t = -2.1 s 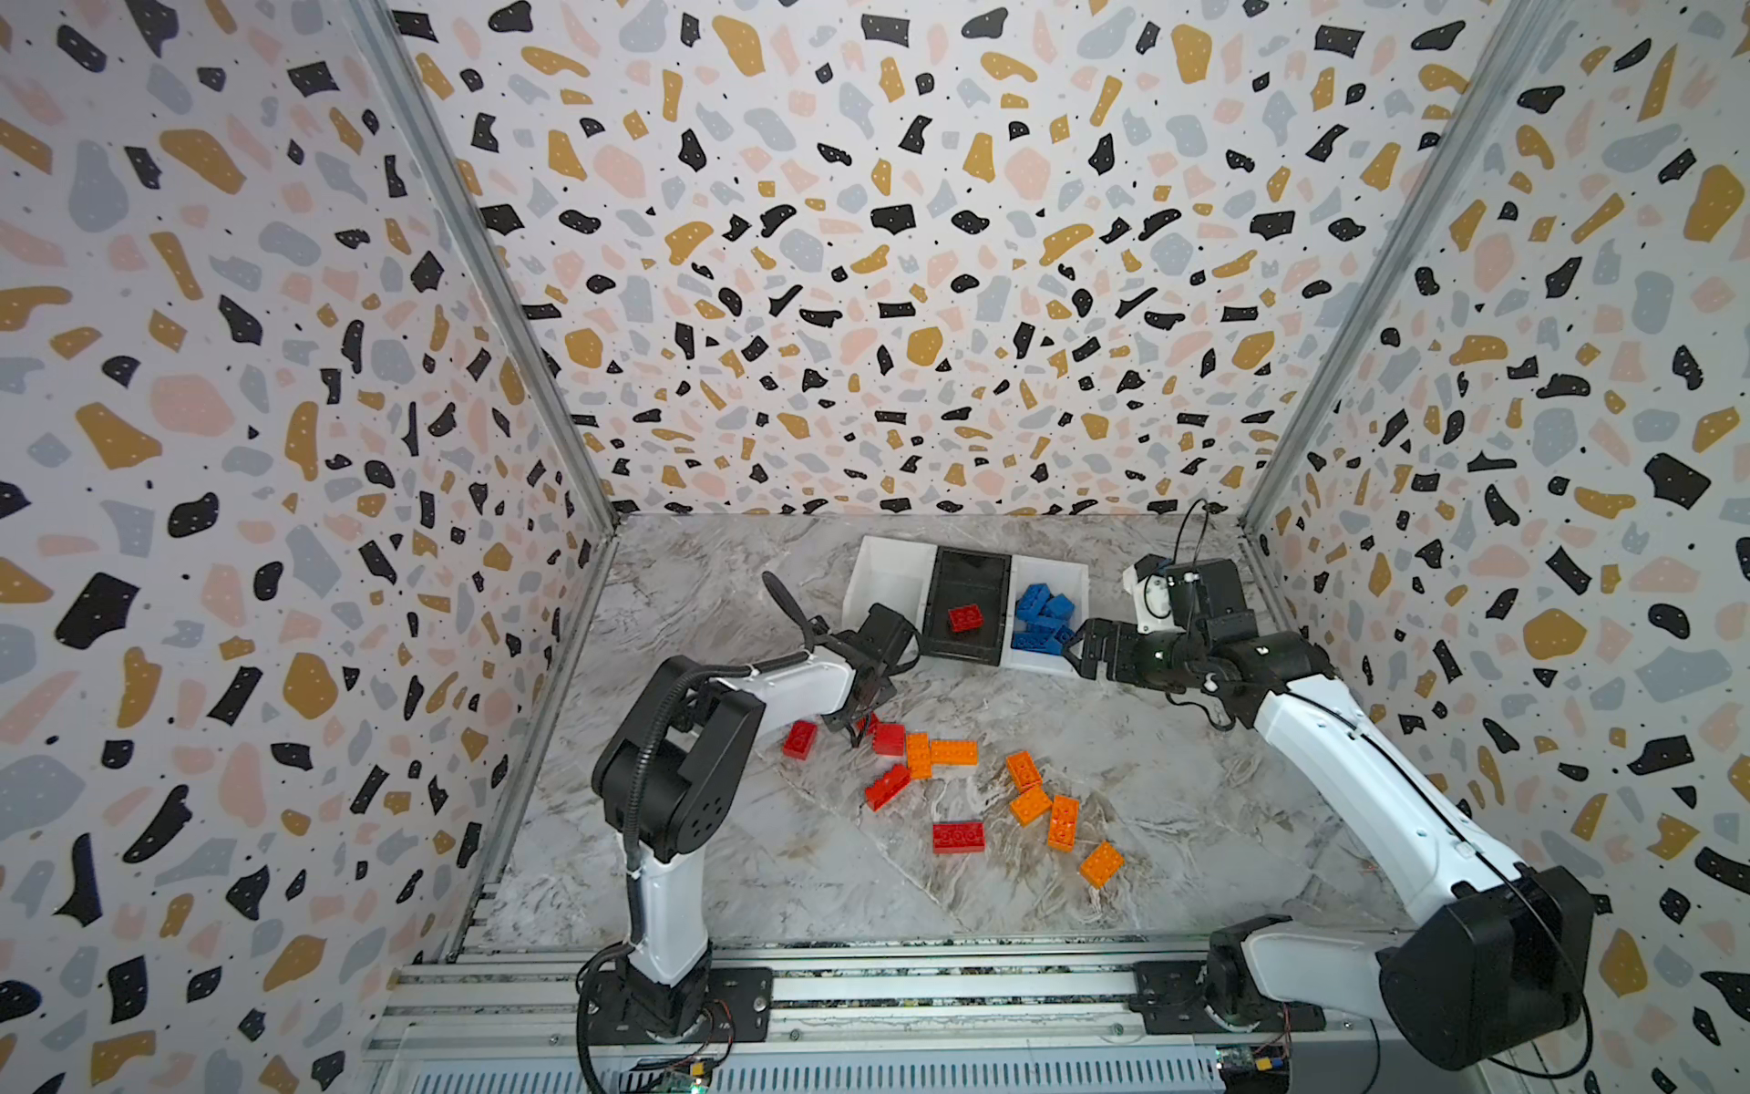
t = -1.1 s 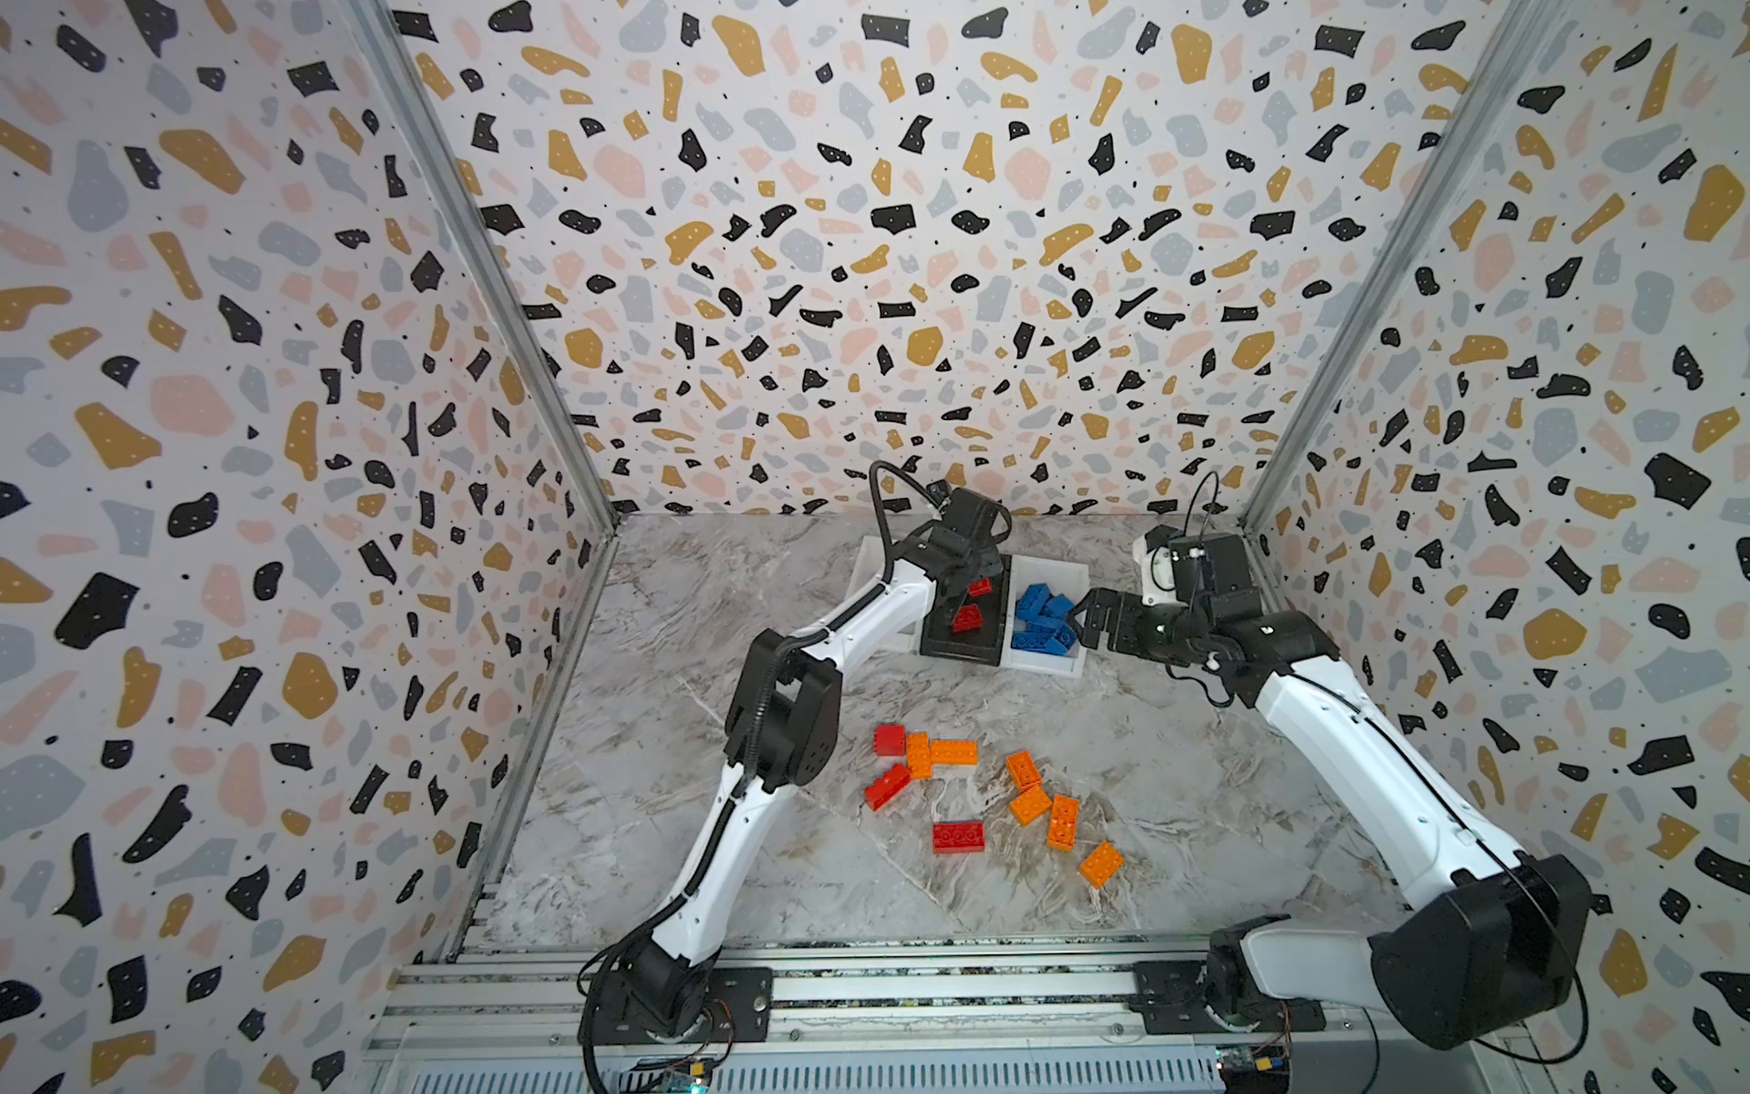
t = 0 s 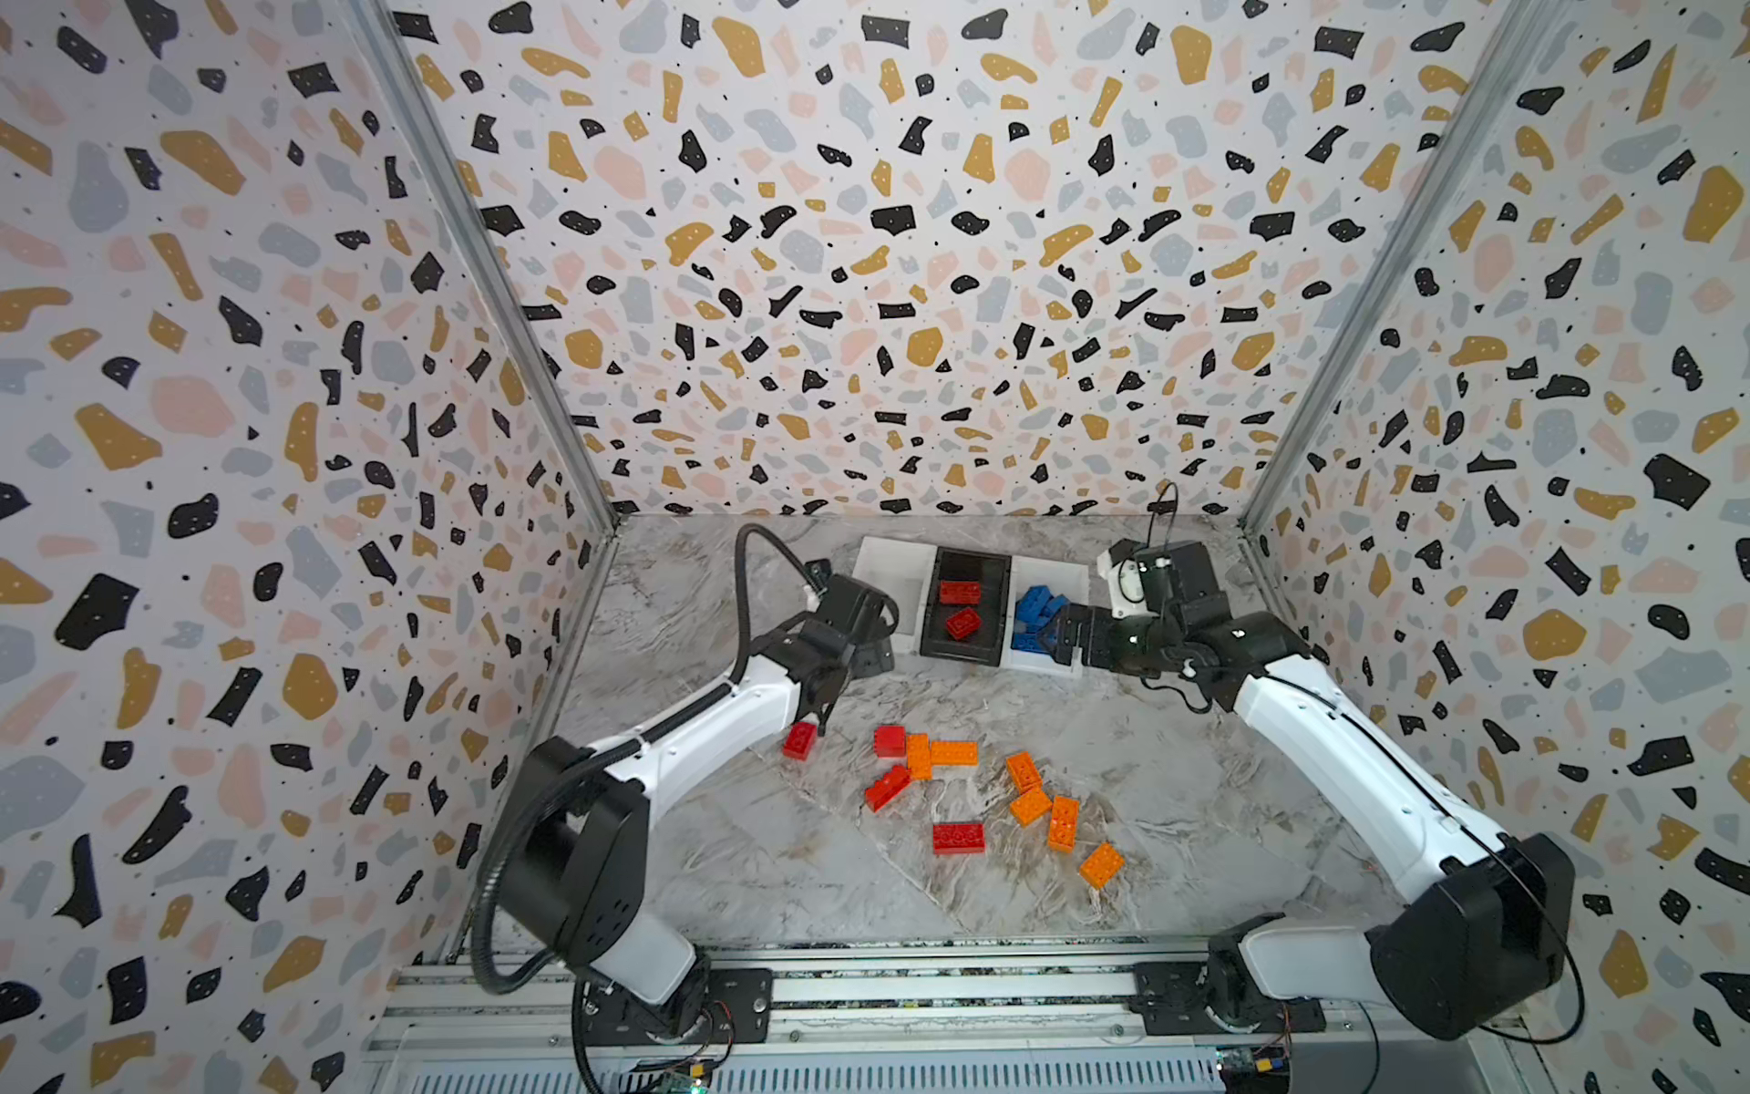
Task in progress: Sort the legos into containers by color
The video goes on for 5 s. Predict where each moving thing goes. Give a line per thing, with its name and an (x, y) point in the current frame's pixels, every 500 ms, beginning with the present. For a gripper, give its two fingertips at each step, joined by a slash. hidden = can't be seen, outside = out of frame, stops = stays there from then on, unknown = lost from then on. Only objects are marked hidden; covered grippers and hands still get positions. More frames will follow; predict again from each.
red lego brick: (798, 738) hidden hidden hidden hidden hidden (963, 605) stops
robot's left gripper: (810, 653)/(876, 641) (752, 732)/(819, 718) (764, 748)/(811, 742) (791, 725)/(814, 722) (913, 582)/(935, 581) (954, 573)/(975, 572) (952, 577)/(1002, 573) (900, 613)/(955, 610) (846, 746)/(904, 745) (860, 736)/(916, 737) (867, 727)/(897, 726)
robot's right gripper: (1038, 632)/(1097, 643) (1000, 650)/(1057, 656) (1006, 642)/(1065, 649) (1008, 642)/(1067, 648) (1050, 640)/(1110, 652) (1079, 636)/(1141, 652) (1081, 619)/(1143, 634) (1075, 633)/(1135, 647) (1038, 662)/(1096, 669) (1050, 659)/(1110, 668) (1057, 666)/(1119, 676)

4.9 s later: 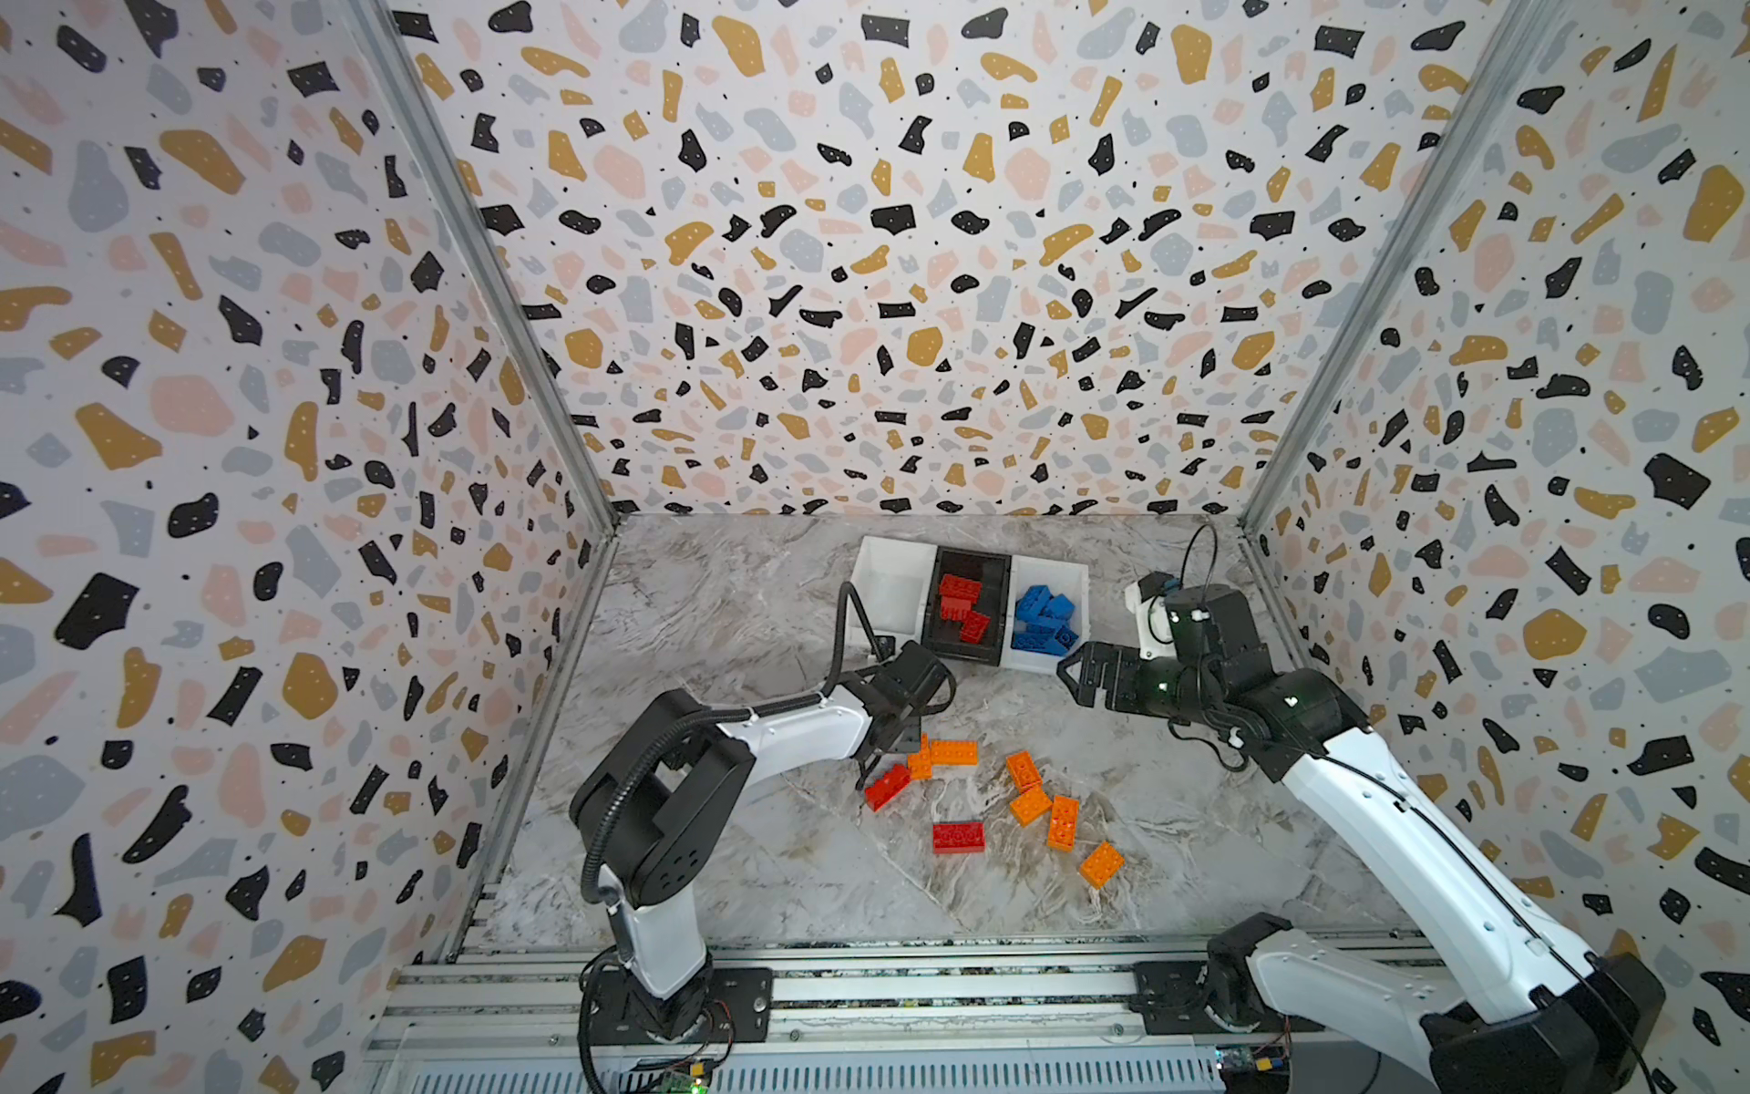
red lego brick: (886, 785) (886, 785) (886, 785) (886, 785) (886, 785) (886, 785) hidden hidden hidden (977, 609) (979, 607)
robot's left gripper: (868, 728)/(897, 728) (869, 721)/(899, 721) (938, 592)/(968, 593) (947, 576)/(995, 575) (904, 603)/(960, 603) (857, 746)/(912, 766) (868, 784)/(906, 802) (905, 730)/(921, 738) (957, 609)/(972, 615) (948, 563)/(991, 574) (905, 651)/(957, 664)
robot's right gripper: (1059, 666)/(1120, 676) (1049, 665)/(1111, 676) (1067, 646)/(1129, 660) (1082, 616)/(1146, 630) (1071, 621)/(1132, 634) (1046, 642)/(1102, 649) (1069, 663)/(1128, 668) (1068, 665)/(1127, 671) (1094, 648)/(1156, 663) (1090, 626)/(1152, 645) (1080, 642)/(1139, 658)

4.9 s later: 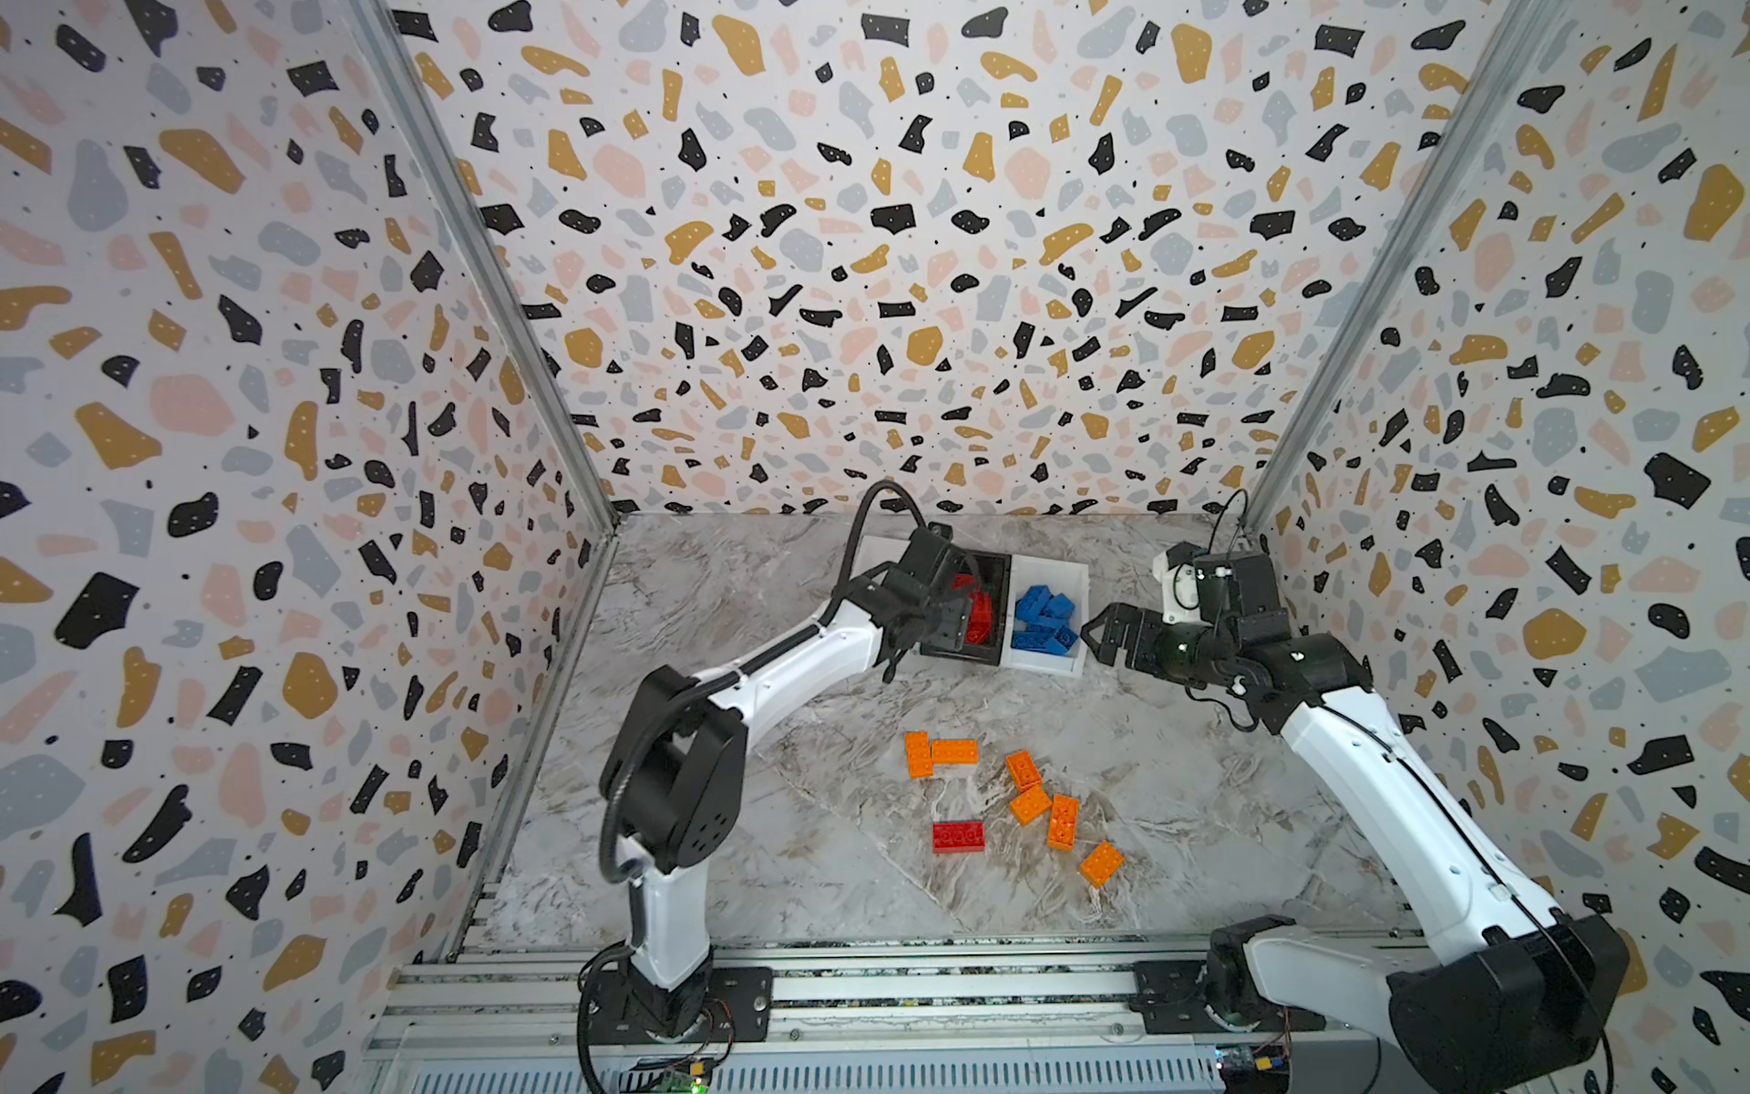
red lego brick: (957, 834) hidden hidden hidden hidden hidden hidden hidden (976, 577) stops
robot's left gripper: (913, 609)/(962, 622) (913, 773)/(974, 778) (928, 838)/(992, 845) (932, 832)/(980, 835) (939, 814)/(980, 818) (943, 653)/(983, 654) (942, 579)/(975, 577) (956, 568)/(1012, 560) (901, 611)/(959, 601) (885, 729)/(941, 719) (892, 728)/(942, 720)
robot's right gripper: (1085, 629)/(1144, 646) (1067, 676)/(1124, 684) (1074, 701)/(1132, 706) (1079, 706)/(1137, 712) (1081, 706)/(1141, 710) (1084, 679)/(1145, 687) (1092, 639)/(1154, 656) (1085, 608)/(1145, 627) (1081, 620)/(1141, 638) (1076, 651)/(1134, 661) (1088, 661)/(1148, 668)

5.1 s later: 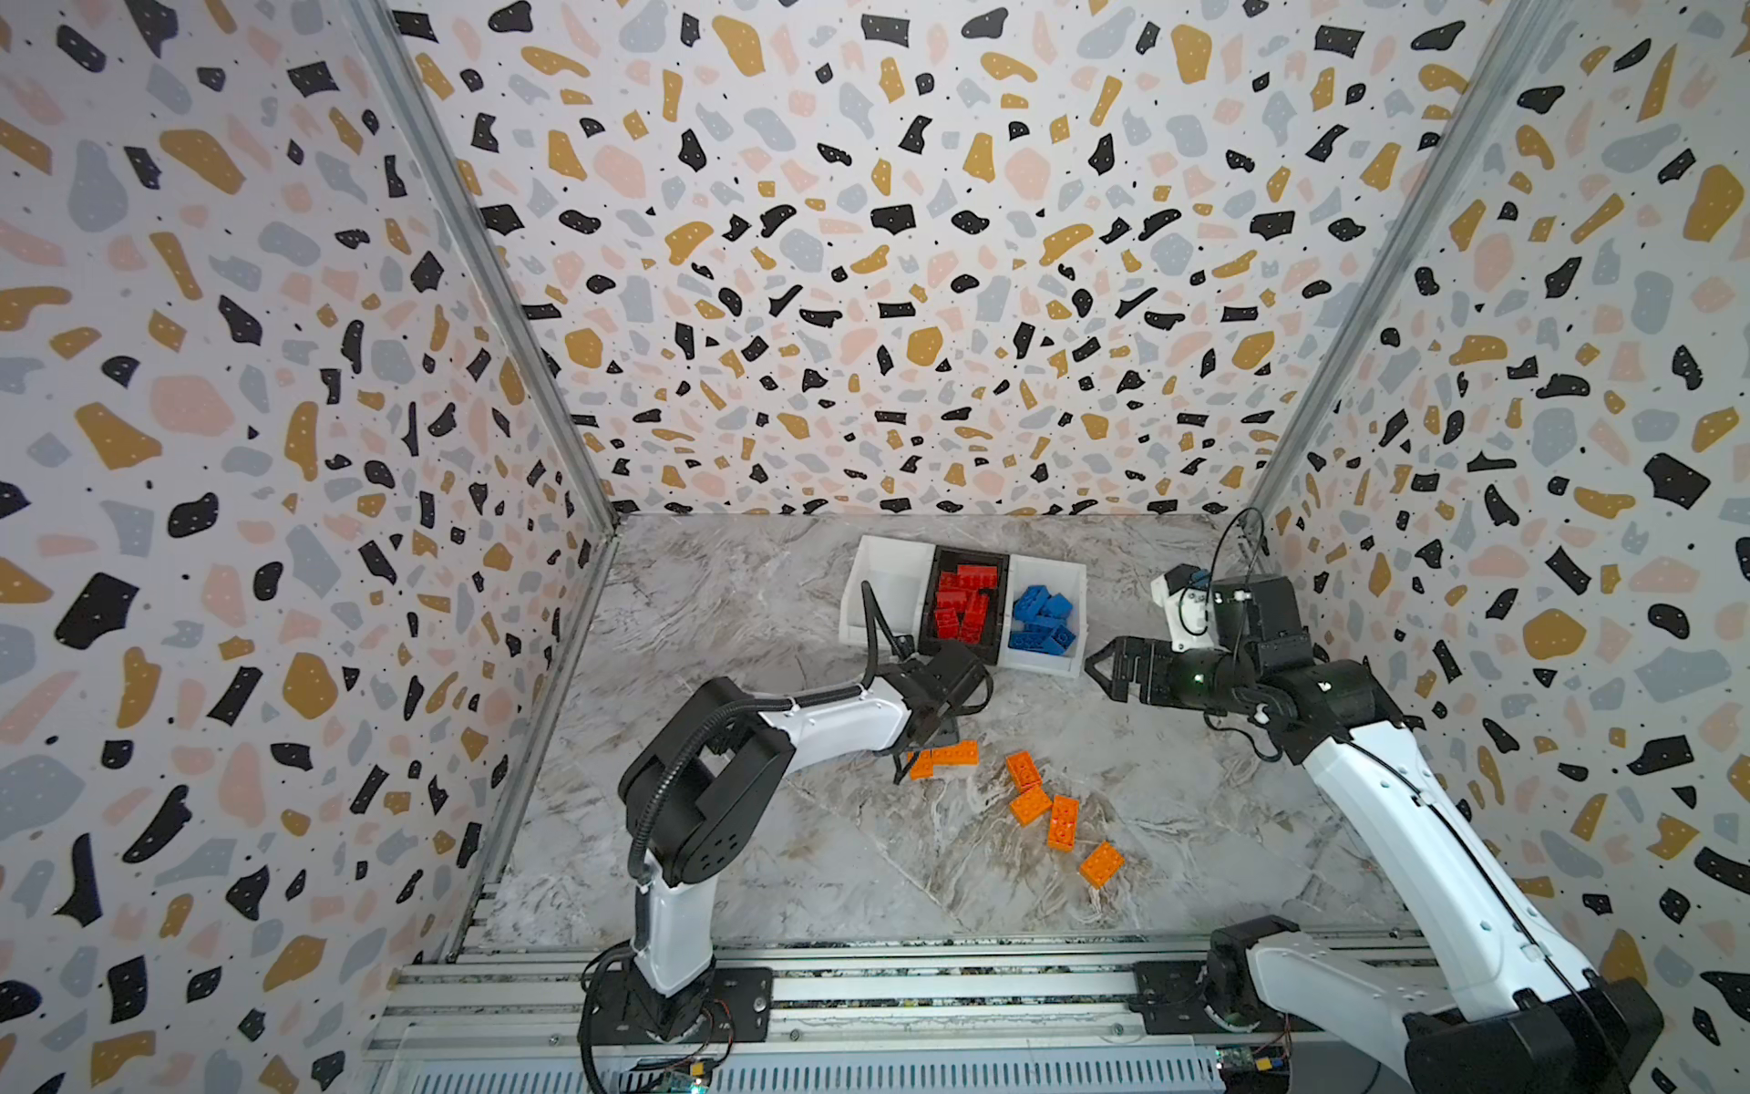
orange lego brick: (919, 755) hidden hidden hidden (880, 608) stops
orange lego brick: (954, 752) (957, 758) (954, 760) (954, 760) (954, 760) (954, 760) hidden hidden hidden hidden (902, 610)
robot's left gripper: (891, 732)/(938, 725) (902, 761)/(926, 758) (890, 690)/(912, 689) (867, 584)/(887, 582) (864, 583)/(902, 582) (883, 667)/(921, 671) (938, 740)/(975, 755) (945, 757)/(965, 767) (908, 672)/(928, 678) (881, 576)/(901, 579) (855, 557)/(916, 564)
robot's right gripper: (1088, 662)/(1148, 669) (1078, 665)/(1136, 672) (1076, 653)/(1134, 662) (1065, 608)/(1121, 620) (1059, 588)/(1117, 601) (1073, 628)/(1132, 638) (1090, 674)/(1151, 686) (1091, 679)/(1152, 694) (1079, 667)/(1138, 682) (1064, 642)/(1124, 656) (1053, 614)/(1112, 629)

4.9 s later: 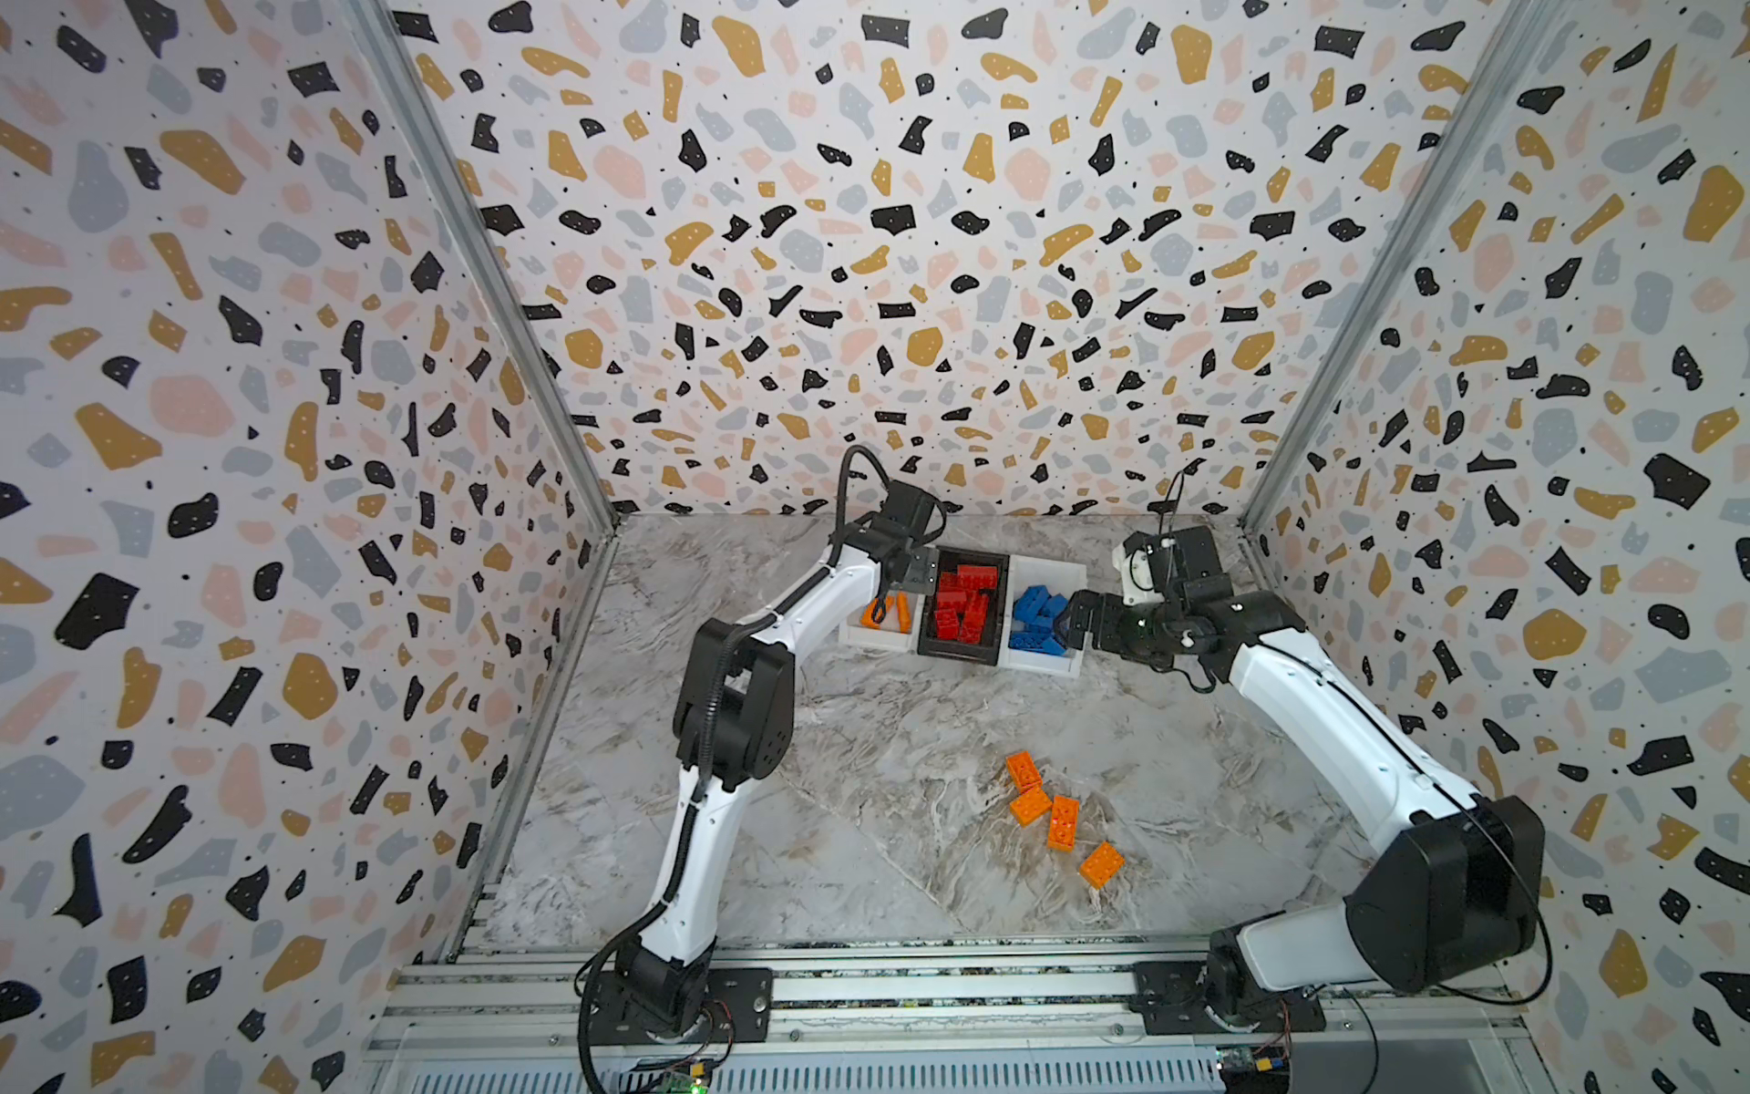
red lego brick: (957, 583) (957, 583) (954, 583) (950, 595) (972, 621) (990, 621) (990, 621) (990, 621) hidden hidden (990, 621)
red lego brick: (951, 599) (951, 599) (949, 599) (948, 611) (970, 638) (987, 640) (987, 640) (987, 640) hidden (987, 640) (987, 640)
square red lego brick: (949, 624) (949, 624) (946, 624) (948, 636) (973, 662) (993, 665) (993, 665) (993, 665) hidden (993, 665) (993, 665)
red lego brick: (976, 607) (976, 607) (974, 607) (973, 616) (997, 643) (1014, 643) (1014, 643) (1014, 643) hidden (1014, 643) (1014, 643)
red lego brick: (976, 577) (976, 577) (974, 577) (967, 584) (988, 610) (1003, 610) (1003, 610) (1003, 610) hidden hidden (1003, 610)
square red lego brick: (971, 629) (971, 629) (968, 629) (973, 639) (997, 667) (1014, 667) (1014, 667) hidden hidden (1014, 667) (1014, 667)
orange lego brick: (875, 610) (875, 610) (875, 610) (879, 631) (894, 659) hidden (908, 667) stops
orange lego brick: (902, 610) (902, 610) (902, 610) (901, 630) (923, 657) (941, 659) stops
orange lego brick: (1023, 771) (1023, 771) (1023, 771) (1023, 771) (1023, 771) (1023, 771) hidden hidden hidden (927, 654) (925, 654)
white bin: (886, 593) (886, 593) (883, 593) (882, 617) (902, 646) (922, 648) stops
black bin: (962, 604) (962, 604) (960, 604) (962, 614) (986, 643) (1003, 643) stops
white bin with blue legos: (1045, 615) (1045, 615) (1042, 615) (1042, 614) (1068, 639) (1086, 635) stops
robot's left gripper: (866, 563)/(922, 571) (809, 554)/(863, 554) (834, 607)/(862, 606) (847, 644)/(857, 644) (869, 661)/(883, 660) (859, 664)/(922, 657) (782, 690)/(852, 678) (752, 724)/(819, 703) (760, 711)/(829, 693) (778, 690)/(848, 679) (848, 709)/(915, 719)
robot's right gripper: (1056, 621)/(1115, 636) (1050, 605)/(1108, 620) (1057, 613)/(1116, 630) (1060, 632)/(1121, 647) (1057, 665)/(1117, 678) (1021, 743)/(1070, 743) (1001, 773)/(1044, 768) (1002, 757)/(1021, 754) (935, 639)/(954, 637) (907, 641)/(942, 636) (1018, 765)/(1057, 766)

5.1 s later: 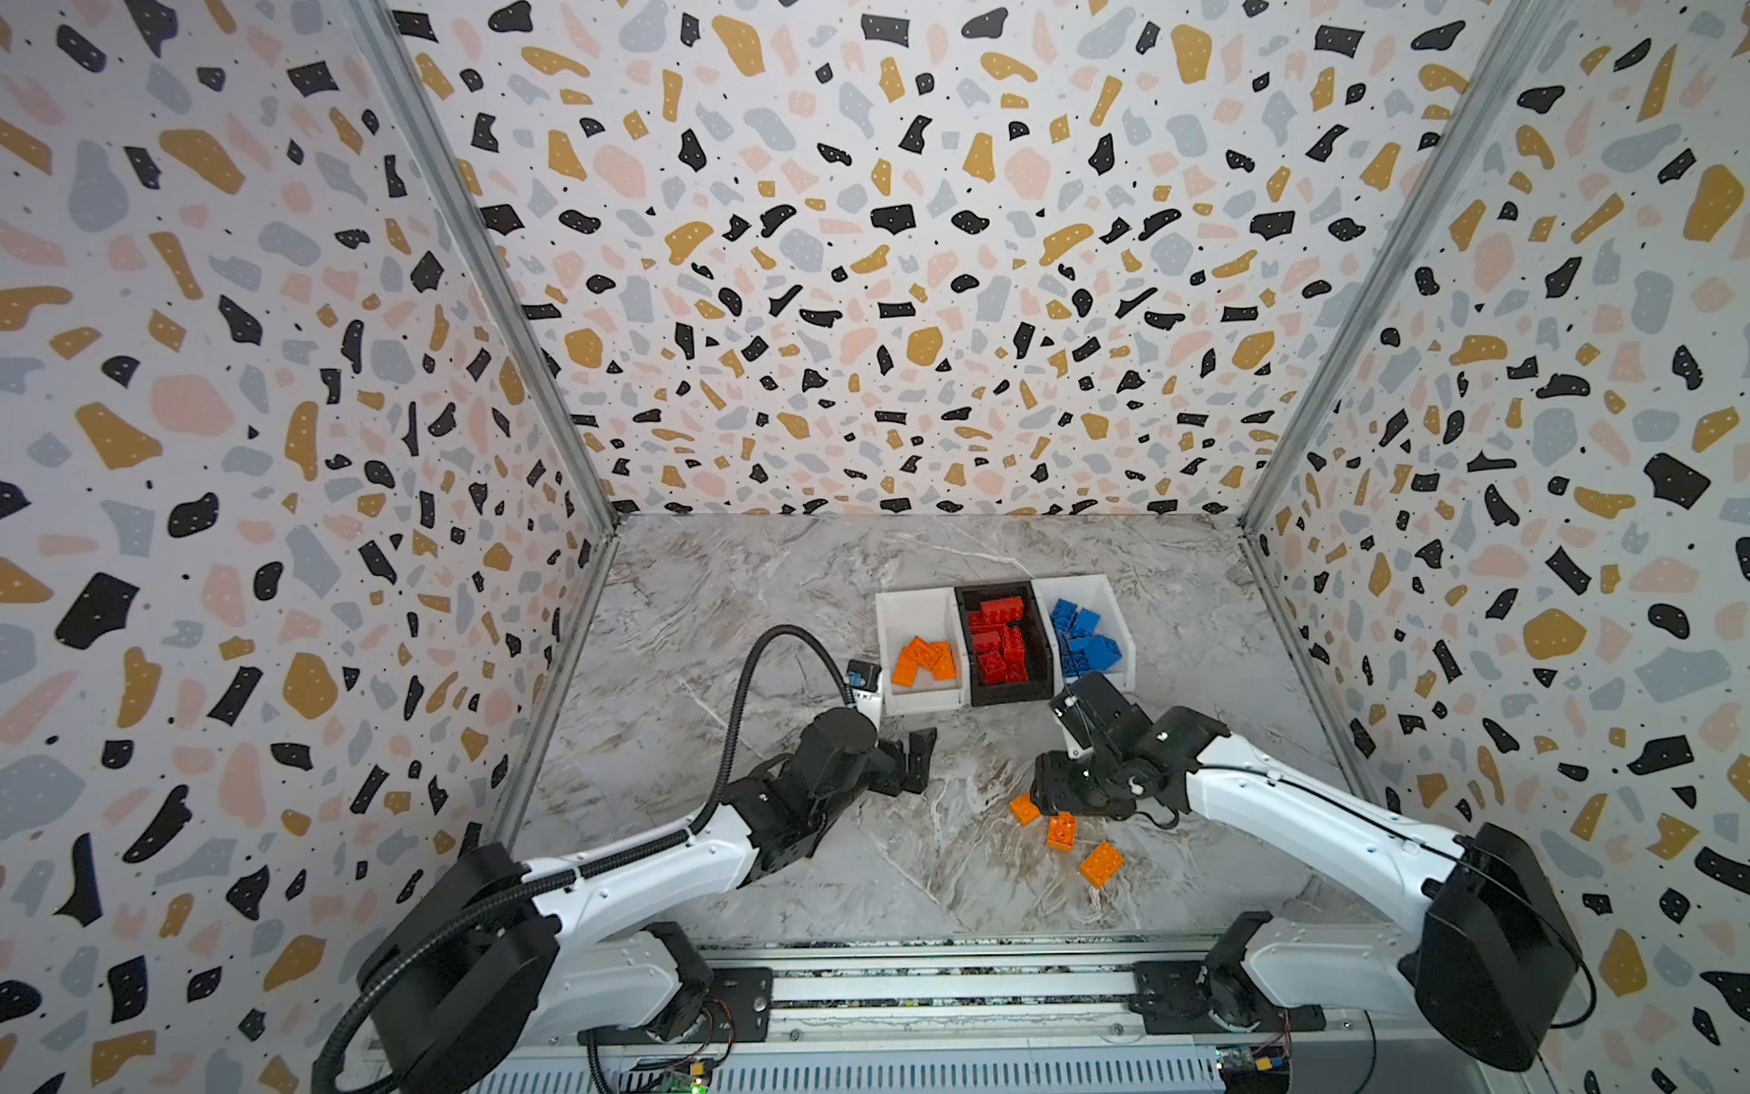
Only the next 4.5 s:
orange lego brick: (1061, 820) hidden hidden hidden hidden (897, 624) stops
robot's left gripper: (867, 719)/(934, 734) (889, 721)/(957, 743) (878, 725)/(947, 747) (857, 718)/(929, 736) (815, 712)/(891, 721) (823, 727)/(898, 740) (860, 776)/(931, 801) (858, 786)/(931, 808) (835, 785)/(909, 802) (815, 763)/(893, 779)
robot's right gripper: (1031, 791)/(1071, 794) (1044, 828)/(1085, 835) (1045, 825)/(1066, 829) (975, 701)/(995, 702) (904, 633)/(934, 631) (958, 707)/(998, 700) (994, 792)/(1042, 780) (984, 806)/(1024, 789) (991, 801)/(1018, 789) (925, 644)/(951, 636)

